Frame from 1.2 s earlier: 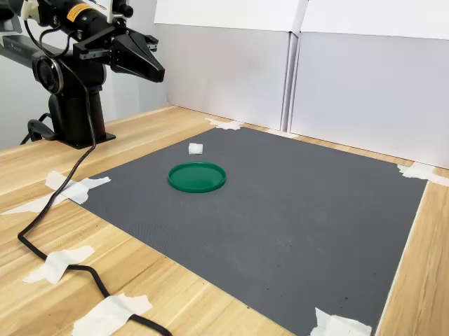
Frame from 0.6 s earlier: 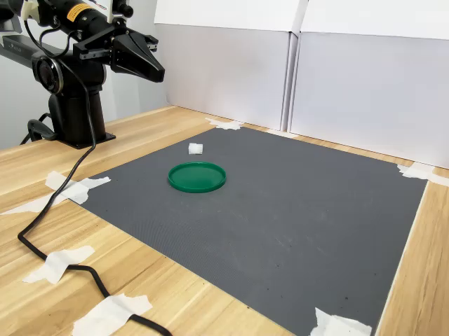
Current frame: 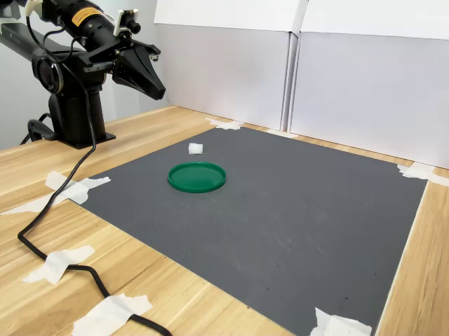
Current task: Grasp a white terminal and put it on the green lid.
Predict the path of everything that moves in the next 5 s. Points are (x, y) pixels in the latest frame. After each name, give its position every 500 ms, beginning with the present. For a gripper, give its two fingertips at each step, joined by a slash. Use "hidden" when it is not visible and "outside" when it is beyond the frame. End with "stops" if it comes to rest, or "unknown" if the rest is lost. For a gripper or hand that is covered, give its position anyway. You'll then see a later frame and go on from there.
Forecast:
gripper: (161, 97)/(161, 97) (163, 97)/(163, 97) (160, 91)/(160, 91) (156, 87)/(156, 89) (171, 80)/(184, 88) (186, 97)/(201, 108) (194, 97)/(213, 105) (183, 120)/(198, 130) (185, 132)/(201, 143) (188, 140)/(205, 152) (188, 142)/(203, 154)

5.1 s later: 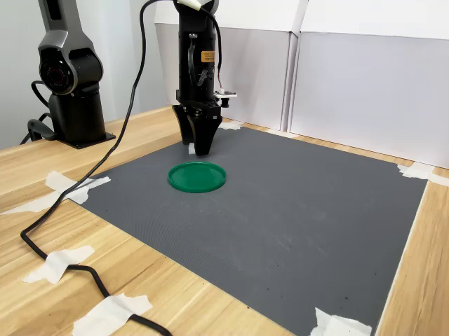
white terminal block: (196, 148) (195, 148) (187, 136) (195, 108) (175, 113) (180, 150) (185, 158) (190, 166) (192, 170) stops
gripper: (189, 142)/(203, 154) (190, 146)/(199, 154) (183, 136)/(190, 143) (191, 107)/(197, 114) (174, 113)/(174, 120) (180, 146)/(181, 156) (186, 159)/(192, 169) (189, 165)/(195, 175) (186, 158)/(194, 175) (207, 95)/(206, 97) outside

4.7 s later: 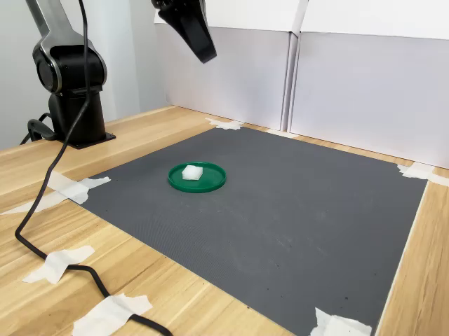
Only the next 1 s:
gripper: (209, 58)/(208, 57) outside (155, 47)/(155, 47)

